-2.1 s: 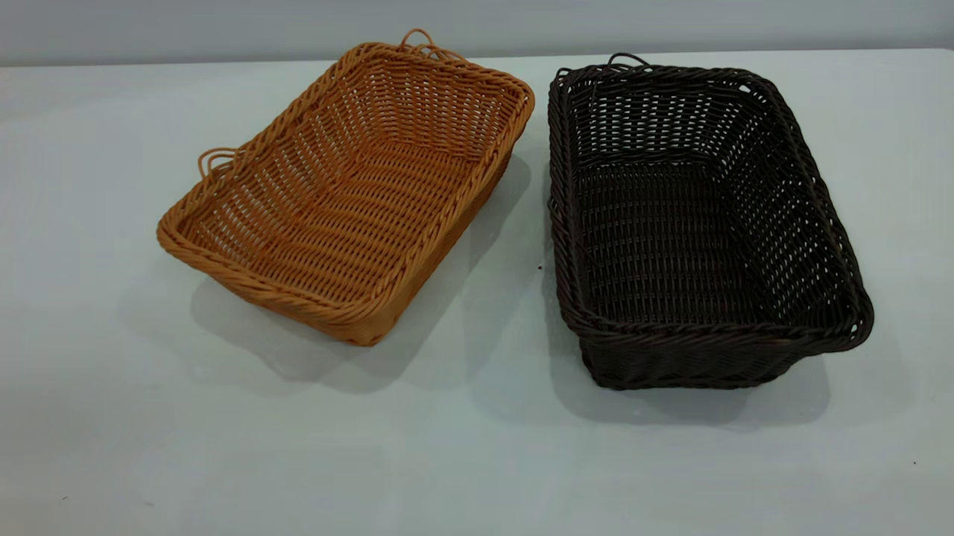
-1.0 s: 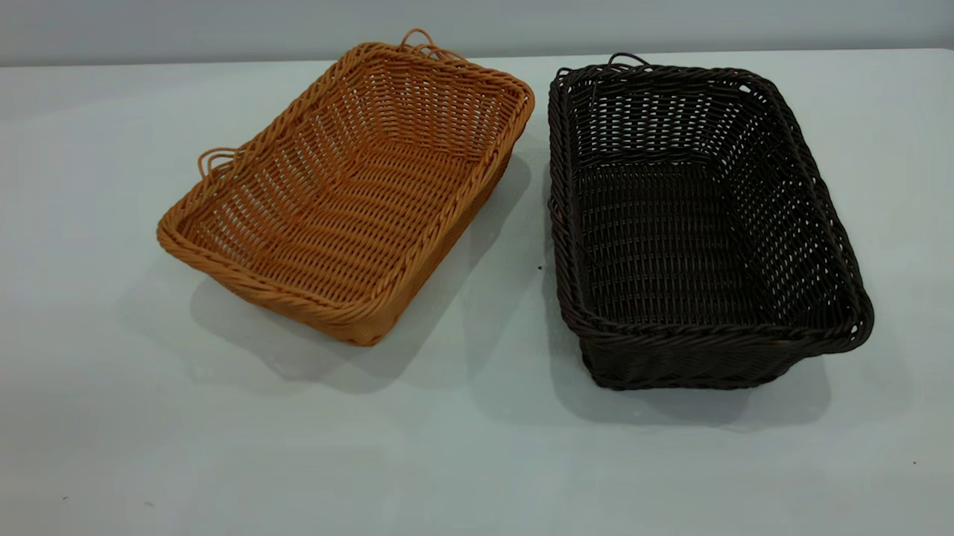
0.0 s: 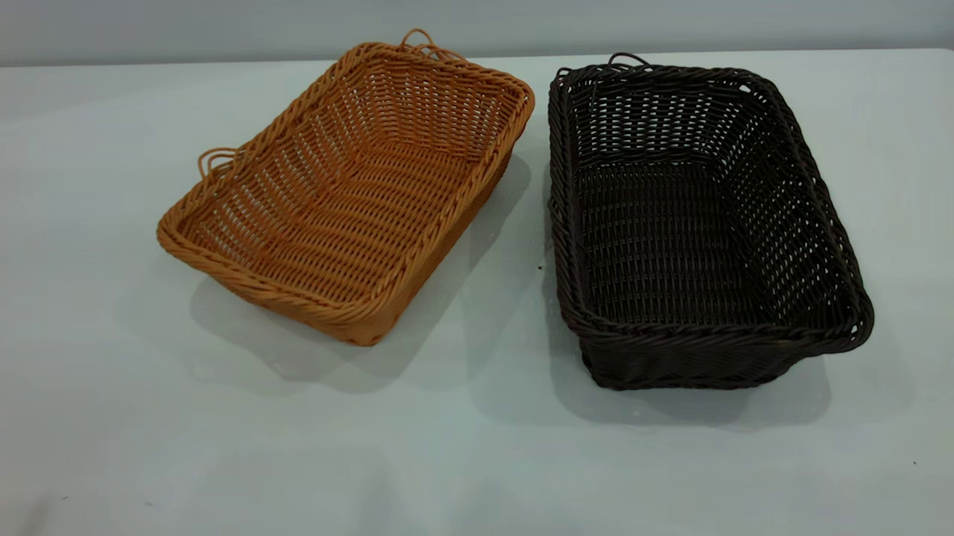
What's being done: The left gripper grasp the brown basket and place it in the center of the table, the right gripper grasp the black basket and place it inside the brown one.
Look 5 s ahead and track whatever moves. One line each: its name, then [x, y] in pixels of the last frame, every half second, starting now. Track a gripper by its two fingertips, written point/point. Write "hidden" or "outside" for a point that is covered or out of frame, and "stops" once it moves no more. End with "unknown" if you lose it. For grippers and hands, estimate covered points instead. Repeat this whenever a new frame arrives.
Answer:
brown wicker basket: [353, 194] [353, 194] [353, 194] [355, 188] [358, 175] [343, 124] [335, 95] [329, 93] [316, 101] [324, 143] [455, 260]
black wicker basket: [699, 225] [699, 225] [699, 225] [699, 225] [699, 225] [699, 225] [699, 225] [677, 220] [696, 187] [847, 96] [833, 77]
robot's left gripper: outside outside [163, 26]/[221, 39] [255, 95]/[303, 109] [288, 165]/[313, 173] [288, 60]/[295, 63] [280, 11]/[287, 15] [280, 12]/[287, 15] outside/[281, 2] [301, 49]/[304, 55] [493, 173]/[491, 181]
robot's right gripper: outside outside outside outside outside [758, 199]/[825, 282] [682, 304]/[733, 382] [685, 322]/[735, 381] [781, 312]/[788, 320] outside outside

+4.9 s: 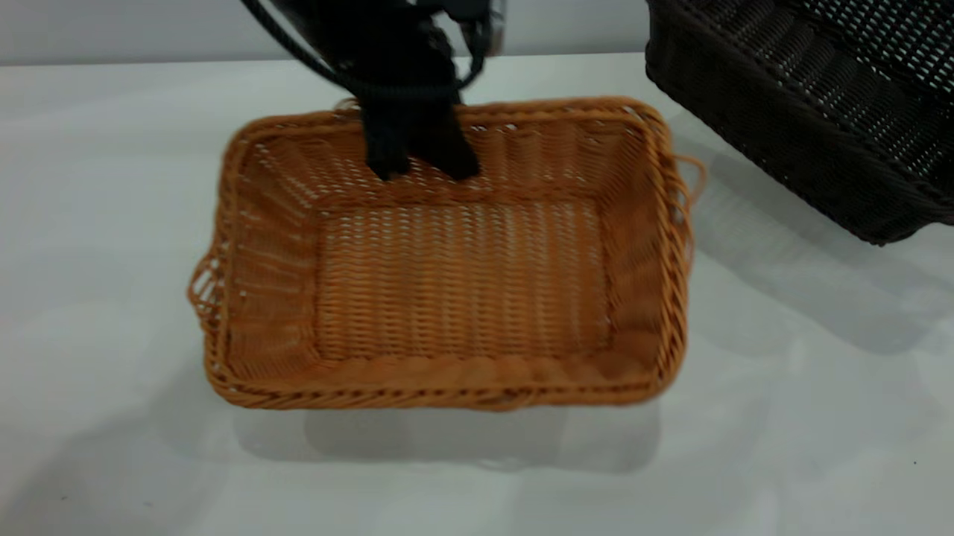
brown wicker basket: [450, 256] [469, 270] [475, 247] [475, 247] [476, 251] stops
black wicker basket: [835, 77] [828, 75] [820, 65] [655, 94] [542, 140] [477, 193] [480, 204] stops
robot's left gripper: [471, 162]/[470, 170] [503, 164]/[500, 184] [476, 53]/[492, 99] outside outside outside outside outside outside stops
robot's right gripper: outside outside outside [878, 108]/[885, 115] [691, 141]/[700, 146] [657, 198]/[665, 202] [635, 183]/[676, 202] outside/[783, 27] outside stops

